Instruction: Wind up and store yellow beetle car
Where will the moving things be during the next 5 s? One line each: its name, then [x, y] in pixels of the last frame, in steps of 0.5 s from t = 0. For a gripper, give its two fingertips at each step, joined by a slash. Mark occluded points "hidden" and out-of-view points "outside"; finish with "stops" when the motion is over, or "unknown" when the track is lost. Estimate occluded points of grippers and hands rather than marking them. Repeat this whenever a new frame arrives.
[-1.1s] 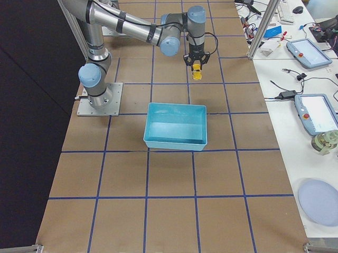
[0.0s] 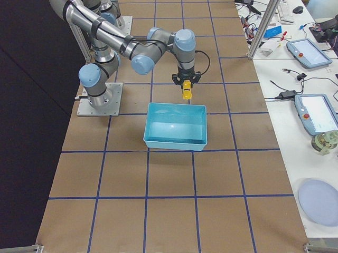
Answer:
yellow toy beetle car: [187, 90] [183, 100] [179, 111] [176, 119] [176, 123] [176, 127] [175, 130] [173, 130] stops
robot's right gripper: [182, 88]/[191, 87] [176, 101]/[185, 101] [172, 108]/[181, 107] [172, 116]/[180, 115] [172, 121]/[180, 120] [171, 124]/[179, 123] [170, 126]/[180, 125] [167, 125]/[183, 124] [169, 121]/[186, 121] [176, 106]/[191, 113] [188, 86]/[197, 98]

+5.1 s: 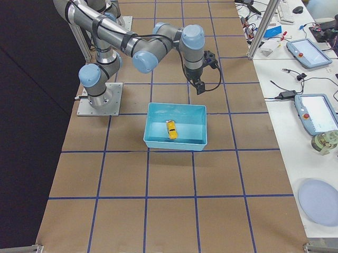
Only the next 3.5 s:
robot's right gripper: [189, 83]/[198, 96] [195, 63]/[200, 76] [194, 49]/[197, 61] [191, 40]/[191, 51] [188, 41]/[189, 51] [188, 41]/[189, 51] stops

